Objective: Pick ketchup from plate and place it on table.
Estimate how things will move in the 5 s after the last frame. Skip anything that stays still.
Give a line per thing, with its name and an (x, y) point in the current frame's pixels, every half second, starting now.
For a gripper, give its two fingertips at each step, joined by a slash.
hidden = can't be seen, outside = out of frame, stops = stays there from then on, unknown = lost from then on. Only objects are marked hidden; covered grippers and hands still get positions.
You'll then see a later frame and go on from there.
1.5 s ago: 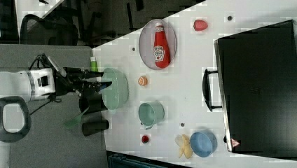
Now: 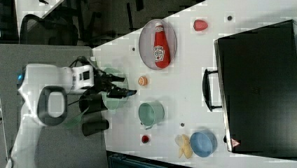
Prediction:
red ketchup bottle: (161, 47) (161, 47) (161, 47) (161, 47) (161, 46) (161, 45) (154, 46) (138, 50) (137, 61) (141, 74) (160, 85)
black two-finger gripper: (124, 79)/(136, 92) (139, 71)/(145, 76) (150, 63)/(154, 65) (155, 59)/(160, 60) (159, 55)/(164, 56) (163, 51)/(168, 52) (159, 51)/(164, 52) (142, 55)/(148, 57) (142, 69)/(148, 69) (146, 84)/(152, 83) (164, 93)/(170, 93)

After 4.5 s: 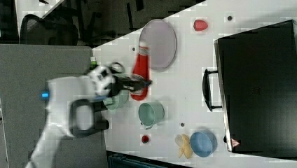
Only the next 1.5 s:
red ketchup bottle: (141, 74) (159, 85) (176, 95) (179, 93)
black two-finger gripper: (145, 84)/(152, 83) (163, 93)/(169, 93) (177, 100)/(184, 101) (143, 77)/(157, 81)

